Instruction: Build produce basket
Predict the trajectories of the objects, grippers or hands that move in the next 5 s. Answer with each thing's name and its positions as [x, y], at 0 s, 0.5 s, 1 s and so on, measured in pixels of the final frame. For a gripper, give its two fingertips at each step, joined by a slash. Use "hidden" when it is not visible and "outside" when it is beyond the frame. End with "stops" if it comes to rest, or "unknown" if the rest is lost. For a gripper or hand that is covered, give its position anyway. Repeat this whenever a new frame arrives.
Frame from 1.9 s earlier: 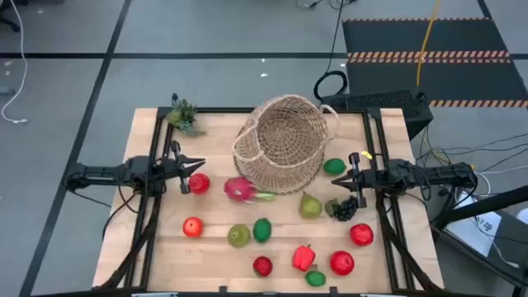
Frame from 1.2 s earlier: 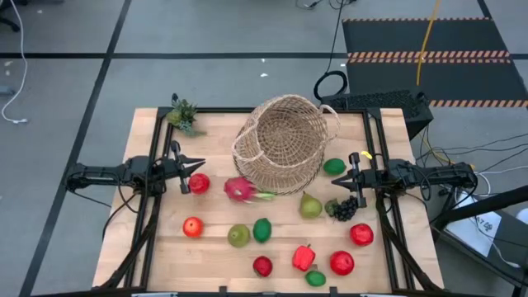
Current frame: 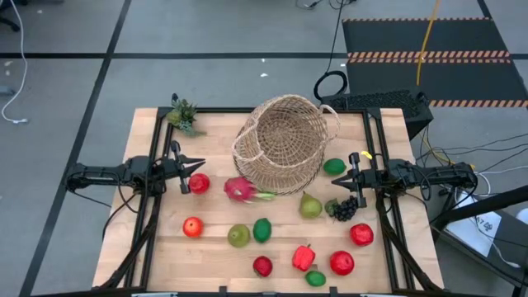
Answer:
robot's left gripper: [205, 161]/[206, 163] [205, 161]/[206, 163] [205, 161]/[206, 163] [205, 161]/[206, 163] [205, 161]/[206, 163] [205, 161]/[206, 163] [206, 166]/[206, 168] [198, 160]/[198, 162] [188, 149]/[188, 151] [188, 145]/[188, 148] [194, 140]/[194, 143]
robot's right gripper: [331, 183]/[331, 183] [331, 183]/[331, 183] [331, 183]/[331, 183] [331, 183]/[331, 183] [331, 183]/[331, 183] [331, 183]/[331, 183] [331, 182]/[331, 182] [331, 180]/[331, 180] [332, 180]/[332, 180] [331, 180]/[331, 180] [335, 172]/[335, 172]

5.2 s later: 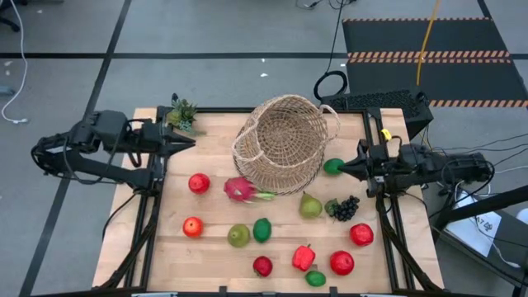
robot's left gripper: [199, 142]/[199, 145] [213, 150]/[213, 152] [219, 164]/[219, 166] [230, 185]/[229, 187] [237, 198]/[235, 209] [207, 219]/[205, 231] [190, 211]/[190, 233] [191, 213]/[191, 235] stops
robot's right gripper: [337, 167]/[337, 167] [334, 159]/[334, 159] [317, 170]/[317, 170] [314, 180]/[314, 180] [313, 192]/[313, 192] [313, 204]/[313, 204] stops

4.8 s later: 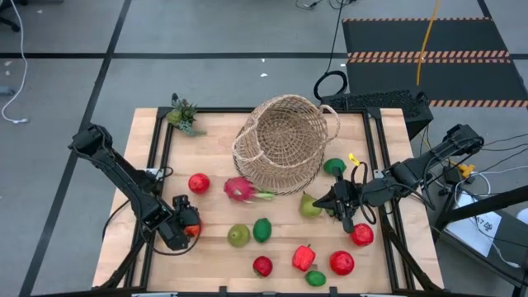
orange-red apple: [191, 227] [198, 228] [212, 221] [229, 212] [246, 202] [256, 212] [265, 211] [273, 213] [280, 214] stops
robot's left gripper: [193, 215]/[193, 235] [198, 217]/[197, 236] [221, 213]/[217, 236] [239, 200]/[235, 226] [247, 189]/[247, 217] [259, 198]/[257, 226] [266, 197]/[266, 225] [272, 198]/[272, 226] [282, 202]/[281, 229] stops
robot's right gripper: [313, 205]/[313, 205] [312, 205]/[312, 205] [303, 205]/[303, 205] [291, 208]/[291, 206] [283, 214]/[285, 202] [279, 223]/[284, 205] stops

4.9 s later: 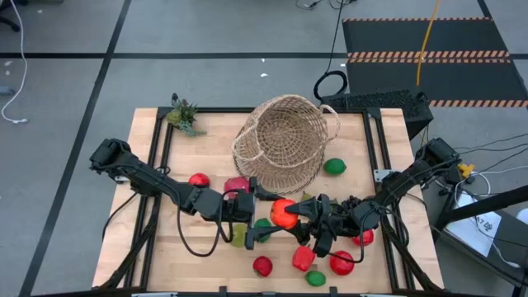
orange-red apple: [284, 214] [284, 214] [284, 214] [284, 214] [284, 207] [282, 170] [277, 134] [281, 117] [283, 115] [284, 119] [284, 126]
robot's left gripper: [285, 201]/[284, 228] [285, 201]/[284, 228] [285, 201]/[284, 228] [283, 200]/[283, 231] [260, 177]/[263, 208] [226, 151]/[232, 180] [224, 160]/[227, 187] [222, 171]/[223, 185] stops
robot's right gripper: [277, 224]/[285, 209] [277, 224]/[285, 209] [277, 223]/[284, 210] [277, 223]/[284, 210] [277, 220]/[284, 202] [271, 179]/[285, 158] [266, 138]/[282, 118] [271, 123]/[284, 103] [275, 118]/[288, 100] [274, 127]/[285, 111] [275, 132]/[285, 115]

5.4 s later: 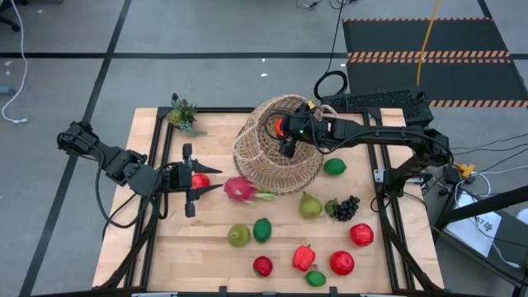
orange-red apple: [285, 127] [287, 127] [288, 128] [289, 129] [291, 131] [297, 144] stops
robot's left gripper: [223, 173]/[224, 184] [223, 173]/[224, 184] [223, 173]/[224, 184] [223, 173]/[224, 185] [223, 173]/[224, 185] [223, 173]/[224, 185] [223, 173]/[224, 185] [221, 174]/[222, 185] [224, 184]/[224, 195] [216, 181]/[218, 198] [208, 174]/[212, 193]
robot's right gripper: [277, 134]/[285, 118] [279, 135]/[288, 119] [279, 134]/[289, 120] [280, 134]/[291, 121] [282, 136]/[293, 123] [282, 137]/[293, 122] [276, 144]/[285, 126] [283, 176]/[290, 153] [296, 213]/[297, 186] [302, 223]/[302, 197] [303, 225]/[303, 200]

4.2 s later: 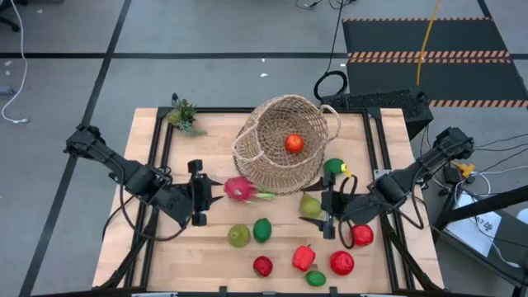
red pomegranate: [199, 183] [199, 183] [199, 183] [199, 183] [201, 185] [201, 185] [205, 188] [209, 189] [214, 189] [230, 184] [240, 176]
robot's left gripper: [222, 184]/[223, 195] [212, 175]/[215, 195] [207, 178]/[211, 197] [200, 175]/[206, 196] [194, 175]/[201, 194] [193, 177]/[200, 196] [201, 180]/[207, 199] [204, 182]/[208, 199] [208, 182]/[211, 199] [224, 175]/[226, 195] [237, 165]/[238, 189]

